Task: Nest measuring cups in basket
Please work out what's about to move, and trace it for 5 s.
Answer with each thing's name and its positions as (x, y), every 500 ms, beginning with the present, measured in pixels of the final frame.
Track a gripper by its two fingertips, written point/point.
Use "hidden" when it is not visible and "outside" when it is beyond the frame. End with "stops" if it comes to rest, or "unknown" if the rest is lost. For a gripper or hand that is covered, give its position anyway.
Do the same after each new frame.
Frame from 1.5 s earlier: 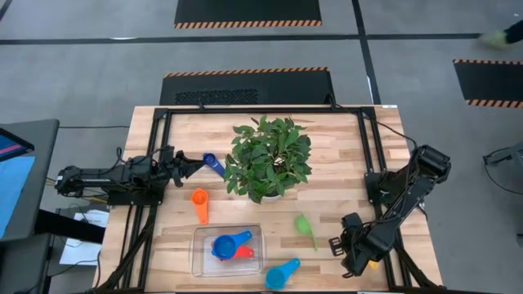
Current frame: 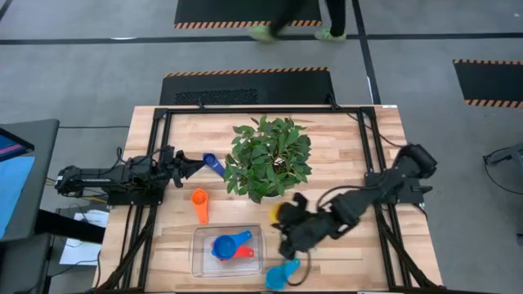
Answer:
yellow measuring cup: (285, 218) (269, 232) (253, 245) (238, 255) (232, 248) (230, 251) (230, 250) (230, 249) stops
robot's right gripper: (271, 224)/(271, 224) (238, 246)/(239, 245) (221, 259)/(221, 258) (222, 259)/(222, 259) (216, 253)/(216, 253) (214, 255)/(214, 255) (214, 255)/(215, 254) (212, 254)/(216, 250) (210, 251)/(215, 245) stops

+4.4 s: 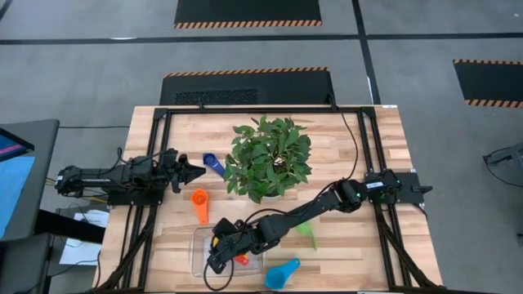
robot's right gripper: (209, 252)/(215, 244) (208, 252)/(216, 244) (208, 249)/(215, 243) (209, 253)/(217, 246) (209, 249)/(216, 243) (213, 251)/(220, 245) (208, 257)/(214, 251) outside outside (290, 241)/(295, 230) (313, 188)/(318, 181)

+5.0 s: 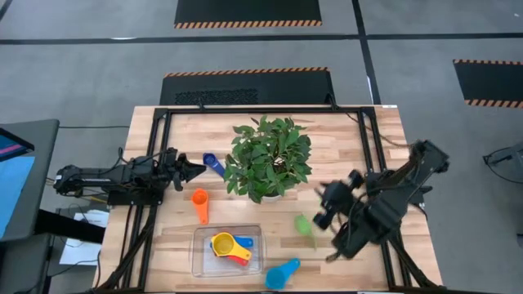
robot's right gripper: (313, 188)/(318, 181) (334, 167)/(340, 164) (328, 172)/(332, 170) (328, 176)/(332, 175) (312, 186)/(315, 182) (311, 175)/(314, 172) (312, 172)/(315, 169) (311, 175)/(314, 173) (311, 206)/(312, 202) (310, 222)/(313, 214) (306, 227)/(308, 220)

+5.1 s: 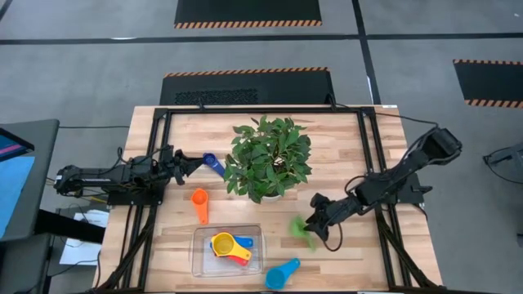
green measuring cup: (302, 230) (293, 236) (287, 240) (286, 241) (283, 244) stops
robot's right gripper: (303, 230)/(306, 222) (297, 234)/(300, 226) (292, 229)/(295, 222) (279, 234)/(282, 226) (270, 237)/(273, 230) (275, 233)/(278, 226) (282, 241)/(284, 234) (276, 236)/(277, 230) (274, 236)/(276, 230) (263, 261)/(263, 254) (269, 244)/(270, 237)

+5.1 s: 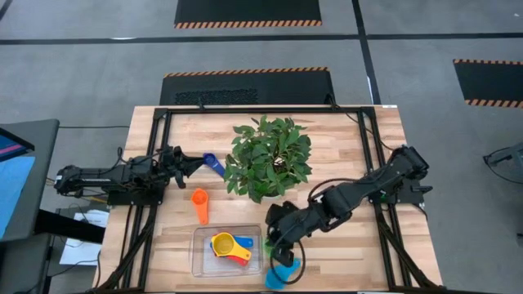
robot's right gripper: (267, 246)/(268, 239) (271, 246)/(273, 240) (274, 241)/(276, 235) (274, 239)/(276, 234) (276, 241)/(279, 235) (280, 240)/(283, 234) (277, 242)/(283, 229) (275, 242)/(281, 229) (272, 242)/(277, 230) (275, 237)/(275, 236) (285, 229)/(286, 228)

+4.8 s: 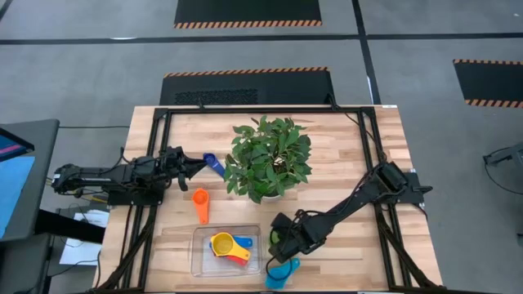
green measuring cup: (286, 238) (268, 246) (251, 255) (231, 258) (223, 251) (226, 247) stops
robot's right gripper: (281, 234)/(281, 234) (275, 229)/(275, 229) (244, 254)/(244, 253) (220, 250)/(221, 249) (219, 242)/(219, 242) (223, 239)/(224, 239) (225, 241)/(226, 240) (223, 242)/(227, 239) (223, 242)/(229, 237) (231, 247)/(237, 242) (218, 268)/(222, 263)

